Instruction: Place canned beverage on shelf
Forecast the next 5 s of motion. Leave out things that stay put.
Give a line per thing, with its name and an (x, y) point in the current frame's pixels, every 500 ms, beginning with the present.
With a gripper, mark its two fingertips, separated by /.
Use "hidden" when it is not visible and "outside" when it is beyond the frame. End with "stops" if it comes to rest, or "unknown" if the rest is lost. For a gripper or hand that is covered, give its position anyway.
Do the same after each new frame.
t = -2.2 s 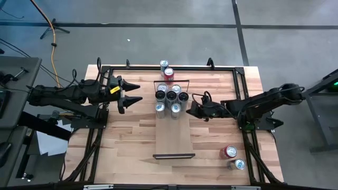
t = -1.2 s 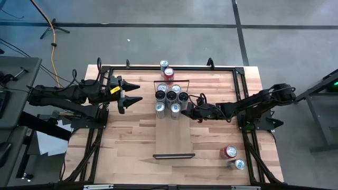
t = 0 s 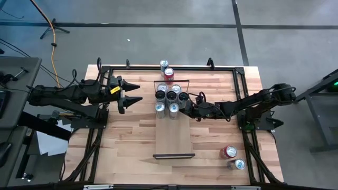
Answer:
robot's left gripper: (140, 87)/(142, 97) (140, 87)/(142, 97) (140, 87)/(142, 97) (140, 87)/(142, 97) (140, 87)/(142, 97) (140, 88)/(141, 98) (139, 85)/(141, 95) (140, 86)/(141, 93) (141, 90)/(141, 90) stops
robot's right gripper: (179, 110)/(179, 110) (179, 112)/(179, 112) (179, 110)/(179, 110) (178, 110)/(178, 110) (175, 111)/(175, 111) (181, 105)/(181, 105) (197, 82)/(197, 82) (196, 85)/(196, 85) stops

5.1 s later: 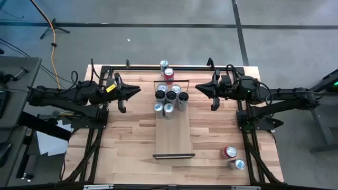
robot's left gripper: (140, 88)/(140, 88) (143, 76)/(146, 81) (149, 49)/(157, 55) (158, 52)/(167, 57) (160, 57)/(168, 61) (161, 61)/(169, 66) (160, 60)/(168, 65) (160, 60)/(166, 64) (160, 61)/(165, 63) (160, 54)/(164, 57) (151, 40)/(156, 43)

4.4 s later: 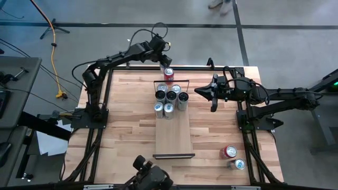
silver can with blue tab: (164, 64) (161, 68) (157, 72) hidden hidden hidden hidden (172, 138) stops
robot's left gripper: (160, 57)/(164, 59) (153, 42)/(158, 45) (146, 54)/(149, 59) (158, 101)/(157, 109) (167, 124)/(164, 130) (170, 134)/(166, 139) (175, 132)/(169, 139) (173, 117)/(168, 127) (157, 97)/(157, 107) (141, 97)/(141, 97) (132, 95)/(132, 95)
robot's right gripper: (195, 90)/(195, 90) (195, 90)/(195, 90) (195, 90)/(195, 90) (195, 90)/(195, 90) (195, 90)/(195, 90) (194, 90)/(194, 90) (194, 90)/(194, 90) (194, 90)/(194, 90) (187, 99)/(187, 99) (183, 101)/(183, 100) (172, 117)/(171, 105)

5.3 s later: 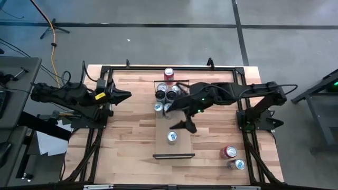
silver can with blue tab: (172, 138) (172, 138) (172, 138) (172, 138) hidden hidden hidden hidden hidden hidden (184, 121)
robot's left gripper: (131, 94)/(131, 94) (133, 94)/(133, 94) (133, 93)/(133, 93) (133, 93)/(133, 93) (133, 94)/(133, 94) (133, 94)/(133, 94) (133, 94)/(133, 94) (133, 95)/(133, 95) (134, 97)/(134, 97) (140, 103)/(140, 103) (140, 104)/(140, 104)
robot's right gripper: (170, 128)/(167, 113) (173, 141)/(164, 128) (174, 143)/(165, 131) (175, 143)/(166, 132) (177, 144)/(167, 133) (174, 142)/(166, 134) (173, 142)/(167, 135) (179, 138)/(175, 131) (182, 128)/(180, 119) (185, 121)/(185, 112) (183, 120)/(186, 112)

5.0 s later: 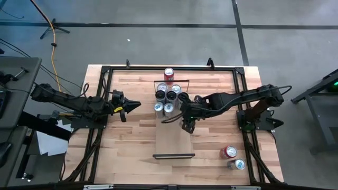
robot's right gripper: (183, 120)/(186, 112) (182, 117)/(187, 110) (179, 117)/(184, 110) (178, 118)/(183, 111) (178, 118)/(183, 110) (177, 118)/(182, 110) (177, 119)/(184, 108) (186, 118)/(190, 104) (189, 135)/(192, 123) (188, 130)/(188, 129) (184, 130)/(184, 130)

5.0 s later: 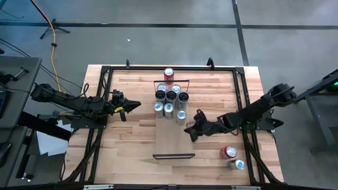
silver can with blue tab: (181, 117) (181, 115) (180, 113) (180, 112) (180, 111) stops
robot's left gripper: (140, 103)/(140, 103) (140, 103)/(140, 103) (140, 102)/(140, 102) (140, 100)/(140, 100) (140, 103)/(140, 103) (138, 106)/(138, 106) (138, 107)/(138, 107) (139, 109)/(139, 109) (147, 118)/(147, 118) (170, 120)/(170, 120) (171, 119)/(171, 119)
robot's right gripper: (184, 130)/(184, 130) (182, 125)/(182, 125) (181, 119)/(181, 119) (180, 117)/(180, 117) (184, 118)/(184, 118) (184, 113)/(184, 113) (183, 110)/(183, 110) (183, 111)/(183, 111) (190, 113)/(190, 113) (198, 107)/(198, 107) (198, 108)/(198, 108)

